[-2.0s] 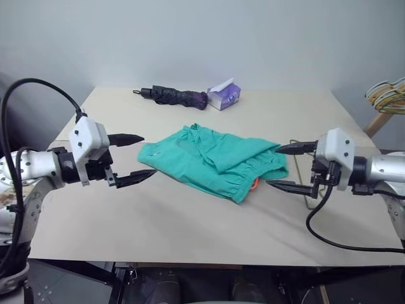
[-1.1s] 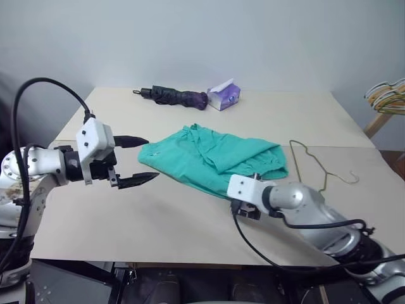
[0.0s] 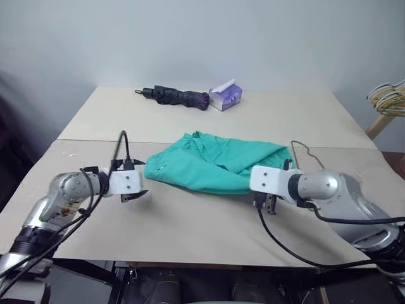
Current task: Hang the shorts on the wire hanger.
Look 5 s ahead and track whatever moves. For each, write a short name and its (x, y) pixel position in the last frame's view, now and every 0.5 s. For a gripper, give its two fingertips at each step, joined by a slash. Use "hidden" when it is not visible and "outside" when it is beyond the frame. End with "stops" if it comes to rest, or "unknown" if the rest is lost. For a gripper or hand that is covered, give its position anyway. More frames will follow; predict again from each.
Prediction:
teal shorts: (218, 164) (220, 164) (218, 165) (216, 167) (211, 116) (215, 48) (205, 144) (197, 168) (191, 183) (192, 195) (195, 201)
olive green wire hanger: (316, 175) (315, 175) (308, 173) (310, 171) (311, 170) (308, 168) (290, 163) (288, 163) (290, 162) (297, 162) (303, 163)
left gripper: (146, 163)/(149, 190) (168, 161)/(168, 175) (165, 163)/(165, 166) (153, 145)/(152, 148) (139, 96)/(139, 99) outside (152, 161)/(151, 164) (144, 217)/(143, 220) (139, 243)/(136, 249) (135, 249)/(129, 264) (132, 190)/(126, 228)
right gripper: (255, 182)/(254, 185) (260, 178)/(259, 181) (261, 178)/(260, 181) (260, 150)/(260, 153) (261, 85)/(260, 88) (270, 32)/(270, 35) (259, 153)/(260, 156) (250, 177)/(252, 180) (249, 188)/(251, 194) (252, 202)/(258, 215) (271, 200)/(277, 226)

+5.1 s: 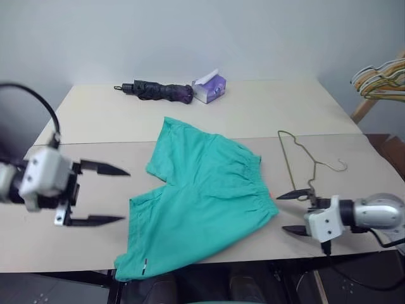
teal shorts: (196, 202) (193, 203) (193, 203) (193, 203) (190, 205) (182, 209) (181, 210) (181, 210) (181, 210) (184, 208) (192, 205)
olive green wire hanger: (304, 163) (301, 163) (301, 163) (304, 163) (277, 111) (247, 118) (240, 119) (236, 115) (229, 111) (214, 119) (214, 141)
left gripper: (131, 175)/(126, 218) (173, 130)/(178, 166) (185, 132)/(191, 167) (184, 132)/(190, 165) (186, 97)/(196, 125) (191, 123)/(198, 144) (197, 143)/(203, 164) (197, 146)/(201, 158) (194, 150)/(195, 153) (179, 153)/(180, 156) (173, 163)/(173, 166)
right gripper: (276, 198)/(282, 227) (314, 165)/(296, 186) (308, 177)/(301, 184) (306, 183)/(305, 186) (308, 125)/(308, 128) (280, 113)/(280, 117) (273, 113)/(273, 116) (271, 110)/(271, 113) (268, 108)/(268, 117) (263, 117)/(260, 146) (271, 134)/(269, 163)

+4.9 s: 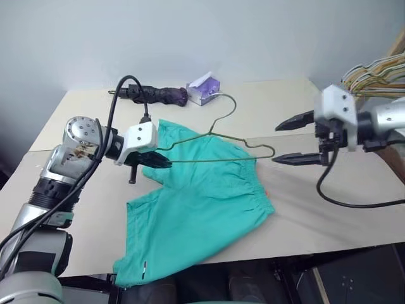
teal shorts: (192, 205) (192, 205) (192, 205) (192, 205) (194, 204) (196, 203) (196, 203) (196, 203) (200, 199) (198, 195) (192, 195)
olive green wire hanger: (212, 141) (220, 145) (217, 143) (233, 147) (296, 165) (318, 189) (311, 189) (289, 181) (279, 172) (280, 154) (257, 144)
left gripper: (171, 163)/(172, 166) (178, 165)/(178, 168) (177, 164)/(177, 167) (175, 146)/(177, 168) (163, 120)/(166, 150) (172, 132)/(171, 167) (172, 134)/(171, 169) (170, 137)/(170, 171) (168, 139)/(168, 174) (167, 136)/(167, 170) (172, 132)/(171, 165)
right gripper: (275, 130)/(271, 160) (258, 149)/(257, 175) (252, 163)/(251, 167) (266, 174)/(265, 177) (305, 211)/(305, 213) (318, 236)/(319, 239) (314, 234)/(315, 237) (297, 225)/(297, 227) (287, 213)/(287, 216) (285, 195)/(285, 197) (278, 176)/(278, 179)

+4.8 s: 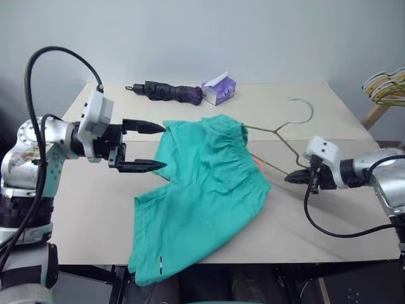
teal shorts: (196, 191) (187, 201) (180, 207) (178, 208) (177, 209) (176, 208) (176, 208) (175, 208) (182, 206) (188, 204) (189, 203)
olive green wire hanger: (268, 143) (240, 146) (223, 146) (223, 142) (222, 139) (220, 130) (218, 122) (217, 123) (204, 129) (189, 140) (188, 153)
left gripper: (166, 130)/(168, 165) (181, 134)/(176, 167) (187, 144)/(181, 164) (181, 155)/(181, 158) (179, 155)/(179, 158) (178, 154)/(178, 157) (176, 152)/(176, 156) (176, 153)/(176, 156) (168, 156)/(168, 159) (153, 161)/(153, 164) (146, 165)/(146, 168)
right gripper: (284, 178)/(285, 181) (269, 173)/(269, 176) (260, 170)/(259, 173) (260, 170)/(259, 177) (262, 162)/(259, 180) (260, 170)/(251, 184) (251, 176)/(237, 187) (227, 179)/(221, 185) (238, 177)/(237, 179) (250, 174)/(249, 176) (255, 171)/(254, 174)

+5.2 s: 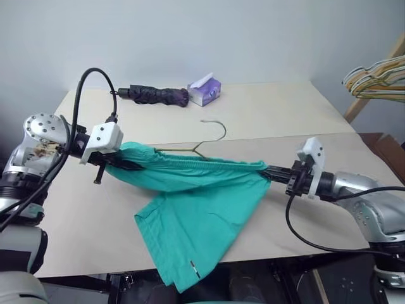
teal shorts: (190, 202) (202, 196) (215, 188) (221, 185) (225, 181) (226, 180) (233, 183) (259, 181) (327, 168) (367, 171) (370, 178)
olive green wire hanger: (191, 158) (202, 145) (213, 132) (221, 128) (226, 122) (235, 120) (258, 128) (309, 138) (381, 130) hidden hidden
left gripper: (145, 166)/(145, 169) (159, 162)/(159, 165) (173, 156)/(173, 160) (179, 152)/(179, 156) (181, 144)/(183, 151) (176, 117)/(183, 140) (162, 68)/(178, 92) (195, 55)/(213, 79) (206, 48)/(223, 75) (208, 51)/(224, 79) (209, 52)/(225, 81)
right gripper: (258, 170)/(257, 172) (273, 143)/(267, 156) (290, 110)/(277, 136) (271, 131)/(264, 145) (259, 148)/(258, 152) (266, 154)/(265, 158) (275, 169)/(275, 172) (306, 178)/(306, 181) (356, 165)/(356, 168) outside outside

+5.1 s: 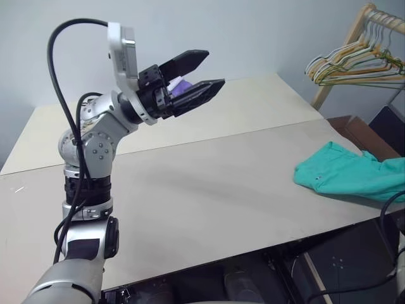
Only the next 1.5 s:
left gripper: (209, 53)/(225, 81) (198, 73)/(213, 101) (183, 98)/(198, 127) (168, 123)/(183, 152)

